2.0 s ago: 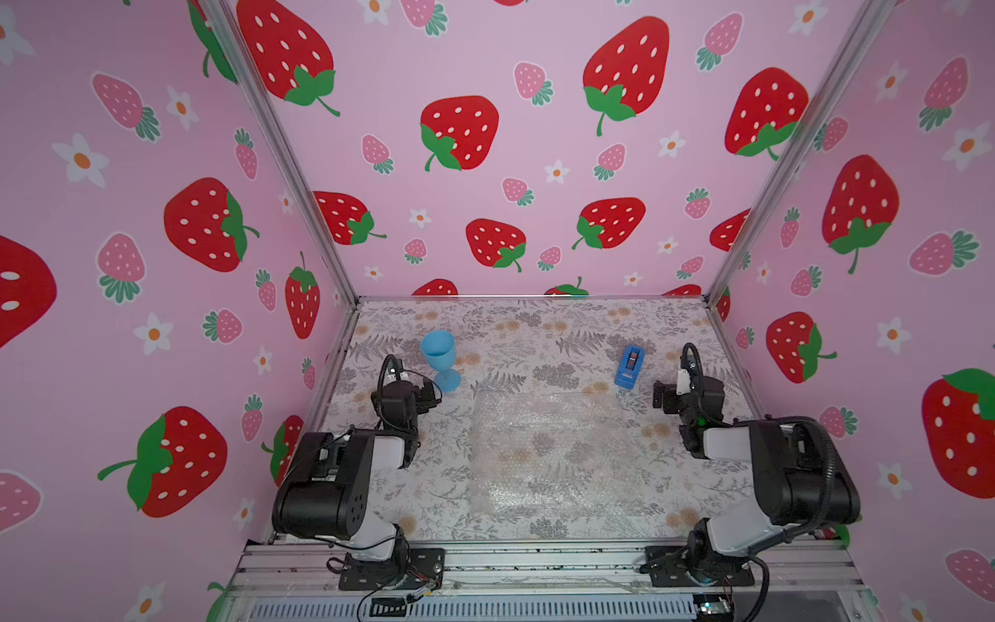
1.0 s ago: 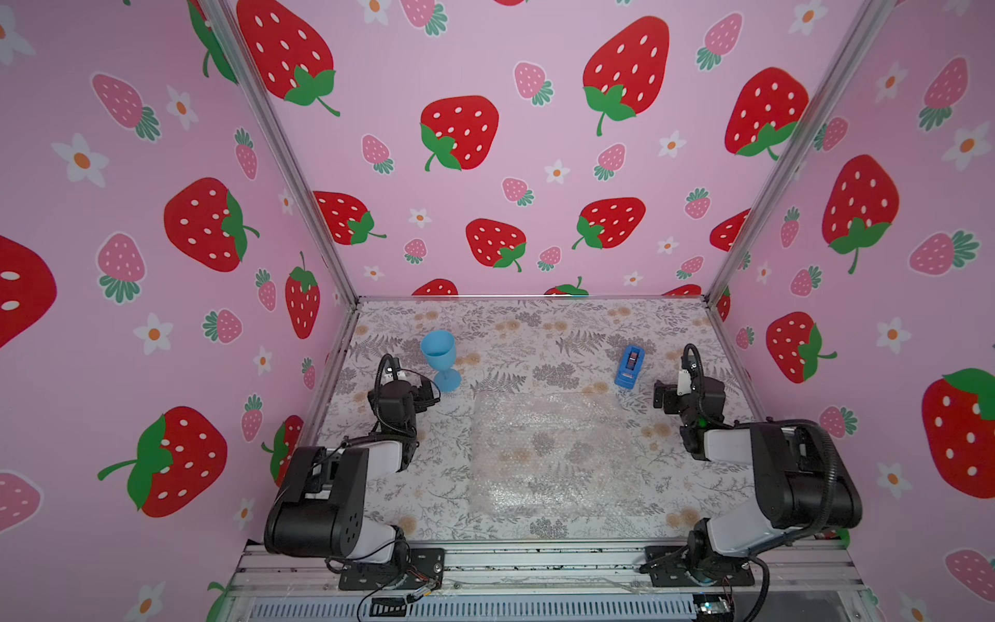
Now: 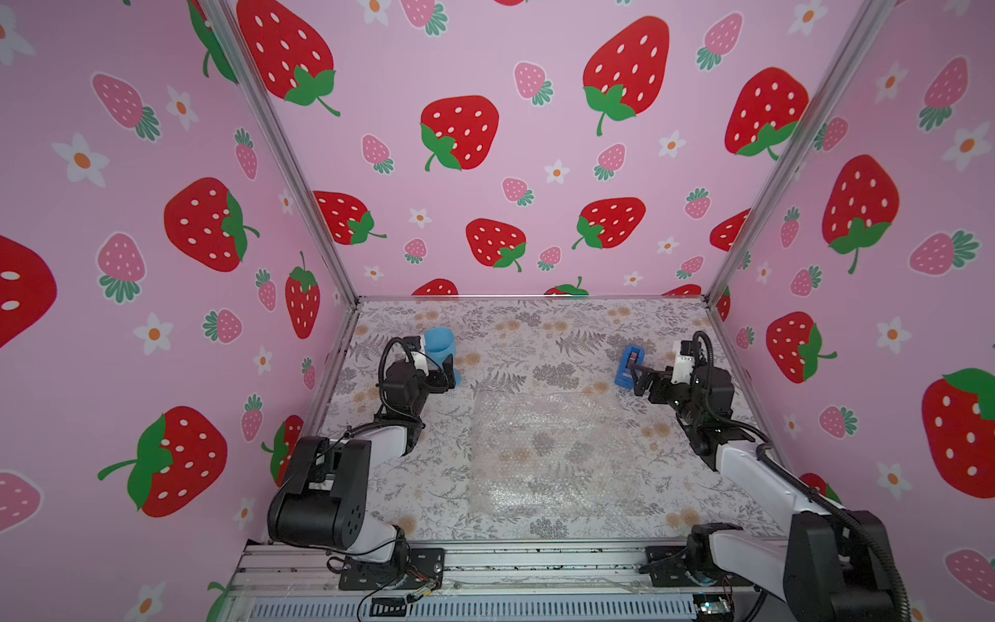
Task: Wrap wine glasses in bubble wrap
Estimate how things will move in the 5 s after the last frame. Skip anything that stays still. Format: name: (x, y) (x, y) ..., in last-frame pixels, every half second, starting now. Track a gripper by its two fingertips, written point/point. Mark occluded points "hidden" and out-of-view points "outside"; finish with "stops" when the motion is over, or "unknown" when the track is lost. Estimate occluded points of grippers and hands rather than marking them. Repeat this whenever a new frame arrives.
blue plastic wine glass: (441, 356) (440, 350) (445, 350) (482, 374) (500, 432) (504, 459) stops
robot's left gripper: (415, 357)/(451, 357) (423, 335)/(455, 338) (428, 336)/(453, 336) (463, 340)/(489, 340) (497, 429)/(525, 427) (492, 442)/(519, 439) (488, 446)/(517, 442) (472, 435)/(510, 427) (453, 472)/(475, 463) (466, 488)/(479, 482) (472, 486)/(479, 483)
robot's right gripper: (633, 365)/(666, 369) (631, 368)/(665, 369) (632, 366)/(666, 368) (623, 372)/(654, 376) (614, 380)/(644, 383) (613, 382)/(643, 386) (612, 382)/(642, 385) (609, 379)/(638, 383) (573, 404)/(592, 407) (546, 437)/(565, 437) (535, 443)/(553, 443)

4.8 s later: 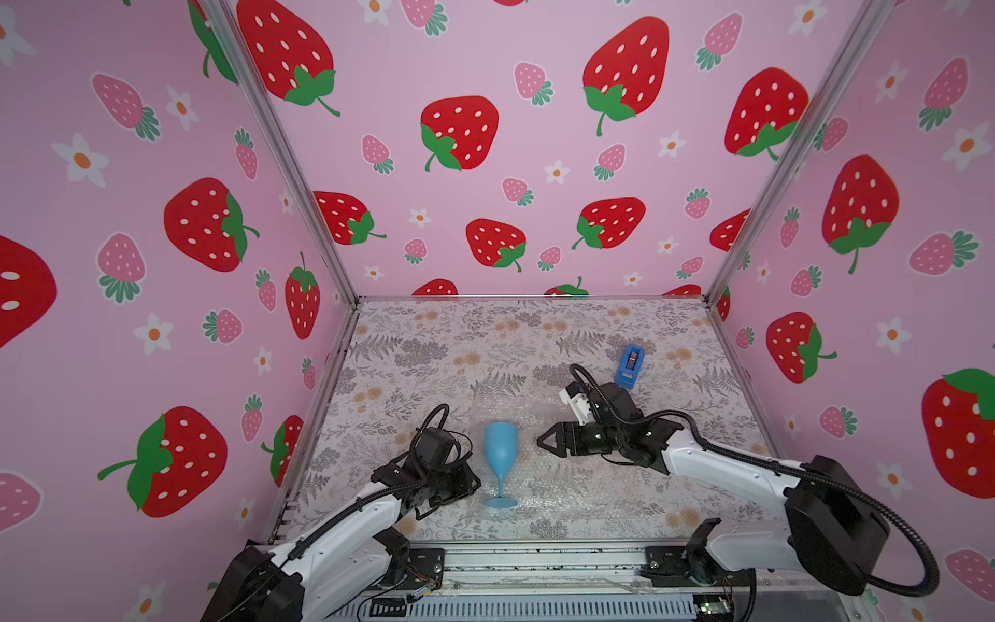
blue plastic wine glass: (501, 459) (503, 457) (508, 457) (520, 457) (532, 457) (539, 458) (544, 459) (546, 459) stops
clear bubble wrap sheet: (550, 453) (551, 453) (554, 452) (559, 451) (566, 451) (571, 451) stops
robot's left gripper: (468, 488)/(480, 483) (478, 480)/(479, 480) (488, 475)/(489, 475) (506, 470)/(507, 470) (524, 468)/(525, 468) (542, 469)/(546, 468) (545, 468)/(551, 468) (549, 467)/(550, 467) (554, 467)/(555, 467) (555, 464)/(562, 464) (530, 446)/(563, 445)
robot's right gripper: (538, 442)/(556, 442) (530, 445)/(545, 446) (531, 448)/(546, 449) (534, 449)/(548, 451) (547, 450)/(561, 452) (556, 442)/(570, 443) (549, 439)/(563, 440) (539, 433)/(553, 432) (542, 439)/(554, 437) (550, 439)/(551, 439) (567, 441)/(568, 441)

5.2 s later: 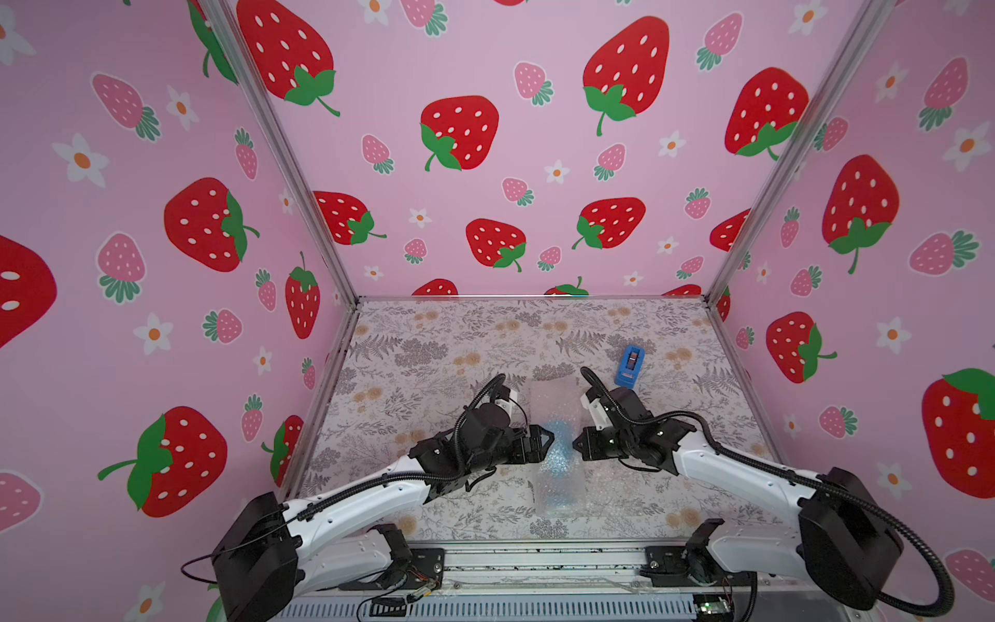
robot's left gripper: (520, 439)/(553, 437) (518, 444)/(550, 441) (519, 441)/(550, 435) (521, 447)/(551, 435) (528, 447)/(557, 434) (529, 441)/(554, 432) (529, 440)/(556, 435) (532, 439)/(561, 436) (533, 439)/(565, 437) (535, 440)/(567, 436) (535, 439)/(574, 435)
robot's right gripper: (574, 445)/(575, 445) (577, 445)/(578, 445) (568, 444)/(569, 444) (561, 447)/(562, 447) (555, 450)/(556, 450) (554, 449)/(558, 449) (559, 451)/(564, 451) (578, 455)/(585, 455) (586, 447)/(594, 448) (570, 448)/(581, 451) (569, 455)/(573, 456)

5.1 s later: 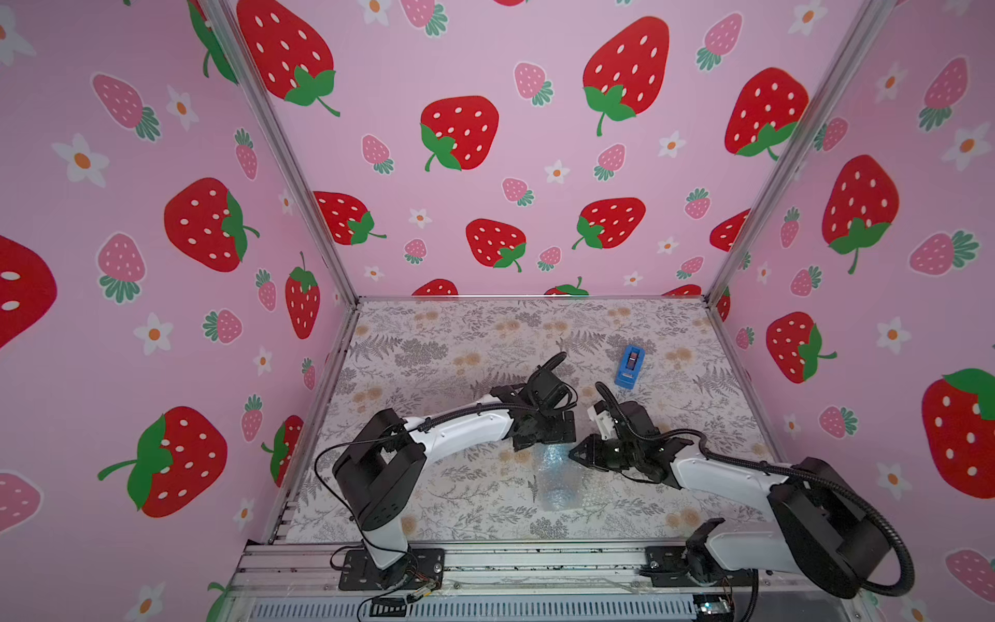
blue plastic wine glass: (557, 460) (557, 460) (557, 460) (557, 460) (558, 460) (556, 461) (551, 463) (543, 461) (542, 456) stops
clear bubble wrap sheet: (569, 454) (569, 454) (569, 454) (569, 454) (571, 453) (567, 451) (562, 450) (553, 446) (549, 445) (543, 445) (541, 445)
robot's left gripper: (535, 438)/(573, 434) (538, 438)/(568, 434) (540, 436)/(569, 433) (541, 435)/(569, 432) (543, 435)/(570, 432) (544, 435)/(571, 432) (531, 445)/(564, 437) (523, 461)/(554, 452) (528, 457)/(551, 450) (520, 462)/(546, 453) (523, 470)/(550, 458)
robot's right gripper: (569, 455)/(573, 456) (579, 451)/(589, 454) (591, 455)/(607, 458) (588, 455)/(600, 456) (587, 448)/(588, 448) (579, 442)/(581, 443) (570, 441)/(571, 441) (561, 438)/(561, 438) (549, 435)/(555, 438) (541, 436)/(547, 439) (537, 438)/(543, 441)

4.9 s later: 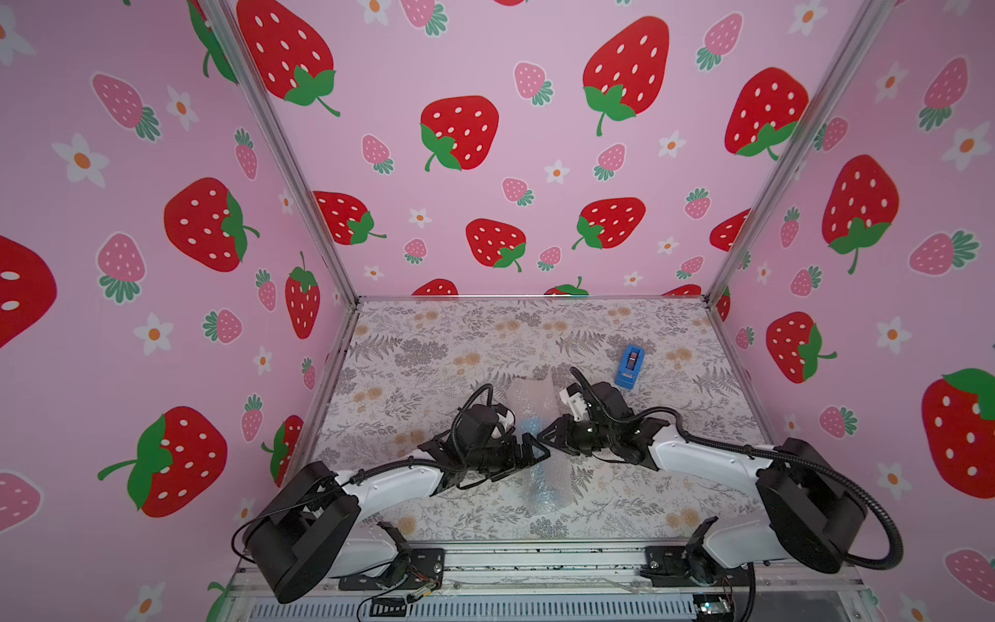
blue plastic wine glass: (535, 454) (535, 454) (537, 455) (542, 458) (545, 456) (543, 451) (547, 443) (553, 436) stops
clear bubble wrap sheet: (541, 445) (541, 445) (543, 447) (547, 450) (548, 449) (548, 445) (551, 437) (557, 432) stops
robot's left gripper: (522, 466)/(549, 454) (524, 474)/(545, 466) (530, 475)/(549, 471) (533, 471)/(552, 470) (541, 471)/(557, 471) (544, 474)/(552, 474) (549, 471)/(553, 472) (557, 463)/(560, 463) stops
robot's right gripper: (537, 438)/(543, 441) (536, 436)/(544, 440) (517, 398)/(525, 401) (521, 415)/(529, 418) (540, 421)/(548, 424) (548, 424)/(556, 427) (590, 381)/(598, 385) (641, 380)/(649, 387) (634, 364)/(641, 370) (628, 364)/(635, 371) (623, 364)/(628, 370)

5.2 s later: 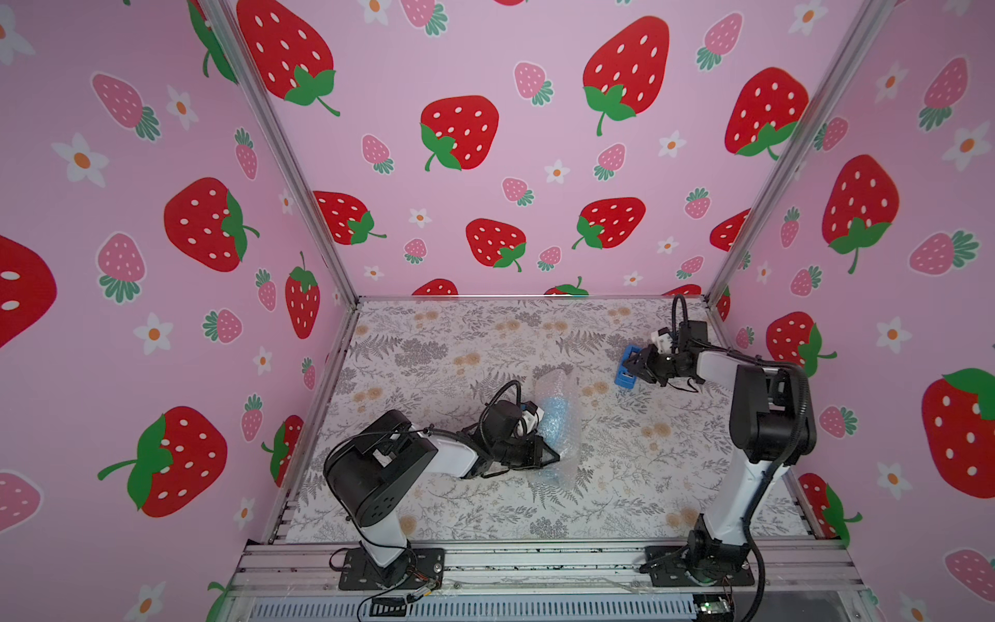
robot's right gripper: (623, 363)/(628, 369) (624, 364)/(627, 368) (625, 366)/(626, 367) (626, 369)/(626, 370) (620, 385)/(620, 385) (619, 397)/(619, 397) (625, 401)/(626, 402) (627, 402)/(628, 402) (631, 406)/(631, 407) (620, 409)/(620, 409) (571, 430)/(571, 430)

